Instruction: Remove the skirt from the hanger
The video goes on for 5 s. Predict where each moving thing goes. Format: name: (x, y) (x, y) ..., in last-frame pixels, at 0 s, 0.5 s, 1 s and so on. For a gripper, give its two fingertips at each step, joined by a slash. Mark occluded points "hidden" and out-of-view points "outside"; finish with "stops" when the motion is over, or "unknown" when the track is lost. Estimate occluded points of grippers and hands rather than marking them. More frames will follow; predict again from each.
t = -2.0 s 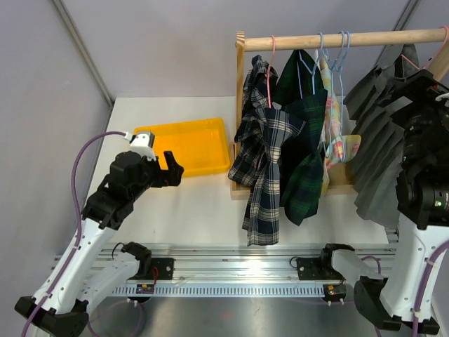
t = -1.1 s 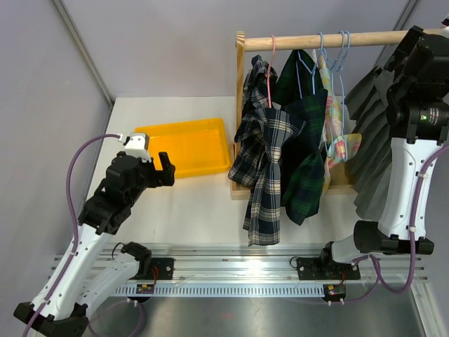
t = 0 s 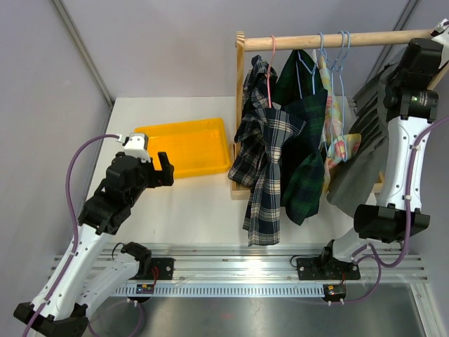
gray pleated skirt: (370, 140) (366, 144) (365, 144) (366, 146) (370, 136) (366, 122) (358, 150) (341, 198) (325, 246) (329, 244) (330, 243)
pastel floral skirt: (335, 126) (333, 126) (332, 126) (330, 128) (326, 130) (331, 130) stops
green plaid skirt: (300, 137) (300, 137) (300, 137) (299, 142) (292, 142) (299, 139) stops
navy and white plaid skirt: (265, 149) (265, 149) (265, 149) (262, 152) (256, 152) (264, 151) stops
pink wire hanger: hidden hidden hidden hidden hidden (408, 93) (394, 128) (387, 136) (383, 141) (385, 146) (388, 151)
blue wire hanger: (343, 95) (342, 95) (341, 95) (337, 100) (330, 98) (335, 99) stops
blue wire hanger: (331, 95) (331, 95) (330, 95) (328, 100) (322, 97) (328, 97) stops
pink wire hanger: (269, 95) (269, 95) (269, 95) (267, 100) (259, 99) (269, 98) stops
robot's left gripper: (146, 166)/(173, 167) (146, 166)/(173, 167) (146, 166)/(173, 167) (146, 166)/(173, 166) (145, 165)/(172, 165) (145, 165)/(172, 165) (198, 139)/(226, 152) (313, 186)/(338, 215) (331, 222)/(352, 253) (337, 255)/(354, 287) (339, 251)/(346, 259)
robot's right gripper: (406, 74)/(417, 80) (404, 72)/(413, 76) (413, 76)/(413, 76) (409, 81)/(409, 81) (401, 71)/(401, 71) (392, 67)/(392, 67) (386, 103)/(386, 103) (379, 125)/(379, 125) (380, 130)/(380, 130) (385, 134)/(385, 134) (389, 138)/(389, 138)

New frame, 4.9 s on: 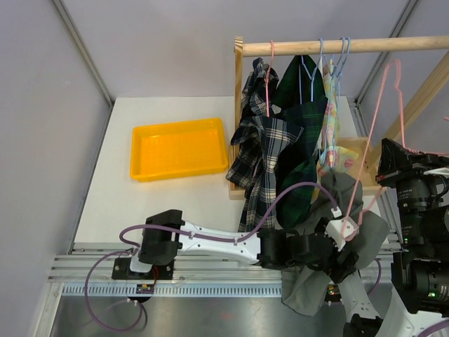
gray pleated skirt: (331, 243) (326, 242) (271, 226) (215, 210) (188, 180) (168, 128) (175, 122) (176, 151) stops
navy and white plaid skirt: (262, 152) (262, 152) (261, 146) (260, 140) (258, 140) (260, 151) stops
pink wire hanger: (388, 150) (389, 153) (388, 123) (388, 93) (388, 88) (388, 95) (389, 97) (400, 97) (400, 94) (398, 92) (397, 91)
robot's left gripper: (335, 245)/(353, 268) (327, 258)/(327, 258) (252, 254)/(252, 255) (197, 183)/(197, 183) (169, 131)/(170, 131) (146, 74)/(146, 74) (141, 62)/(142, 62) (138, 123)/(165, 118) (129, 161)/(157, 157) (131, 165)/(158, 161) (131, 165)/(158, 161)
robot's right gripper: (388, 138)/(388, 138) (395, 138)/(395, 138) (405, 111)/(405, 111) (396, 58)/(396, 58) (392, 68)/(392, 68) (380, 73)/(402, 84) (397, 84)/(429, 103) (373, 78)/(403, 83) (343, 83)/(357, 88) (342, 86)/(356, 90) (328, 85)/(340, 88)

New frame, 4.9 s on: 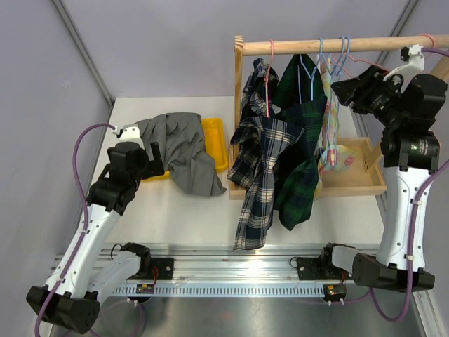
pastel floral skirt: (332, 128) (332, 128) (333, 128) (334, 122) (334, 111) (346, 124) (352, 153) (353, 164) (344, 184) (302, 236) (250, 254)
blue wire hanger: (337, 100) (337, 100) (337, 100) (340, 96) (344, 93) (367, 100) (378, 135) (381, 151) (379, 154) (380, 120) (370, 91)
robot's left gripper: (131, 165)/(158, 161) (131, 165)/(158, 161) (131, 165)/(158, 161) (131, 165)/(159, 161) (132, 164)/(159, 160) (170, 105)/(203, 111) (281, 146)/(305, 176) (324, 212)/(336, 244) (327, 239)/(327, 239) (263, 299)/(263, 300) (229, 247)/(229, 247)
robot's right gripper: (333, 85)/(346, 88) (325, 86)/(342, 90) (338, 84)/(356, 88) (337, 86)/(346, 88) (339, 81)/(339, 81) (366, 90)/(366, 90) (383, 121)/(383, 121) (377, 142)/(377, 142) (378, 143)/(378, 143) (379, 112)/(379, 112) (365, 81)/(365, 81)

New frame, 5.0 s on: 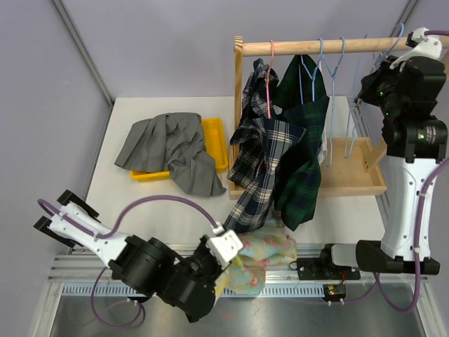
pastel floral skirt: (254, 258) (183, 196) (151, 117) (179, 132) (184, 136) stops
white skirt: (321, 114) (320, 117) (321, 117) (321, 117) (324, 118) (323, 117) (327, 118) (334, 113) (348, 134) (337, 173) (332, 186)
blue wire hanger: (370, 90) (366, 100) (370, 102) (373, 99) (375, 100) (371, 101) (370, 101) stops
blue wire hanger: (332, 100) (332, 103) (332, 103) (332, 103) (337, 103) (336, 103) (340, 102) (348, 96) (369, 128) (368, 157) (366, 165)
robot's left gripper: (232, 252)/(232, 252) (173, 157)/(174, 157) (135, 59)/(136, 60) (151, 136)/(178, 137) (131, 159)/(160, 157) (138, 169)/(165, 168) (140, 171)/(167, 170) (146, 158)/(174, 160) (230, 127)/(258, 154) (306, 201)/(321, 236) (328, 221)/(339, 259)
robot's right gripper: (366, 80)/(366, 80) (354, 91)/(367, 95) (359, 97)/(391, 109) (358, 93)/(393, 97) (324, 95)/(340, 98) (328, 89)/(341, 92) (332, 86)/(340, 88) (344, 82)/(344, 82) (369, 105)/(369, 105) (366, 142)/(366, 142) (360, 147)/(360, 147)

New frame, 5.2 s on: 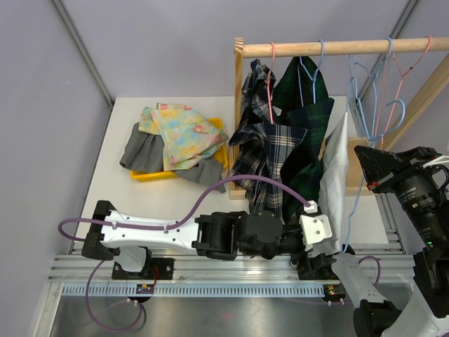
white skirt: (332, 188) (335, 184) (333, 218) (276, 258) (249, 238) (158, 133) (150, 116) (159, 138) stops
pink wire hanger: (396, 97) (402, 97) (401, 97) (402, 96) (404, 94) (403, 100) (396, 100) (402, 97) (404, 91) stops
blue wire hanger: (370, 98) (366, 98) (360, 100) (362, 99) (369, 98) (390, 102) (391, 100) (390, 99) (389, 93) stops
blue wire hanger: (366, 165) (366, 164) (354, 146) (354, 105) (348, 101) (347, 103) (354, 104) (352, 101) (348, 95) (341, 95) (339, 95)
blue wire hanger: (313, 100) (313, 100) (313, 100) (313, 100) (312, 99) (313, 105) (313, 105) (313, 102) (310, 92) (307, 92) (312, 97)
robot's left gripper: (327, 226)/(336, 260) (333, 237)/(333, 238) (308, 299)/(308, 299) (263, 297)/(263, 297) (228, 235)/(228, 235) (131, 76)/(131, 76) (149, 129)/(173, 128) (127, 137)/(155, 131) (134, 162)/(161, 160) (136, 162)/(163, 160) (168, 132)/(198, 142)
robot's right gripper: (360, 145)/(360, 145) (361, 144)/(361, 144) (353, 126)/(353, 126) (356, 71)/(356, 71) (347, 88)/(347, 88) (337, 105)/(364, 115) (356, 112)/(387, 119) (320, 82)/(341, 88) (310, 77)/(322, 81) (301, 79)/(305, 80) (309, 74)/(309, 74)

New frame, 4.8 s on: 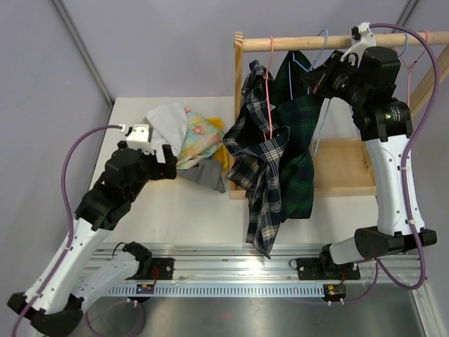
green plaid skirt: (295, 137) (308, 151) (316, 170) (314, 193) (310, 196) (304, 198) (286, 213) (277, 202) (272, 205) (269, 217) (223, 180)
navy and white plaid skirt: (259, 157) (258, 158) (257, 158) (259, 157) (259, 156) (259, 156) (258, 155) (255, 151) (250, 154) stops
pink wire hanger: (405, 91) (399, 93) (398, 93) (402, 93) (401, 93) (398, 91) (396, 89) (396, 87) (396, 87) (399, 88) (403, 89)
blue wire hanger: (389, 93) (384, 93) (379, 93) (385, 93) (383, 93) (380, 91) (379, 91) (380, 88) (379, 88) (379, 90) (384, 90)
blue wire hanger: (337, 95) (344, 96) (342, 93) (344, 95) (342, 95) (341, 95) (338, 94) (341, 93) (339, 92) (341, 91) (347, 92)
blue wire hanger: (304, 91) (326, 109) (342, 133) (339, 134) (338, 138) (342, 140) (349, 139) (363, 147) (362, 129) (331, 86) (318, 89)
pink wire hanger: (269, 98) (267, 98) (267, 98) (270, 98) (271, 98) (271, 98) (271, 98) (266, 100) (261, 102) (260, 101) (268, 92)
robot's left gripper: (148, 155)/(176, 157) (251, 120)/(282, 147) (314, 204)/(325, 223) (325, 270)/(325, 271) (301, 281)/(301, 281) (304, 278)/(304, 278) (289, 296)/(289, 296) (269, 216)/(269, 216) (253, 267)/(253, 267) (243, 255)/(243, 255) (185, 140)/(186, 140)
robot's right gripper: (304, 77)/(304, 77) (323, 87)/(323, 87) (341, 112)/(341, 112) (341, 109)/(341, 109) (338, 120)/(338, 120) (342, 127)/(342, 127) (346, 106)/(346, 106) (385, 138)/(385, 138) (339, 93)/(339, 93) (323, 59)/(323, 59) (306, 83)/(324, 89)

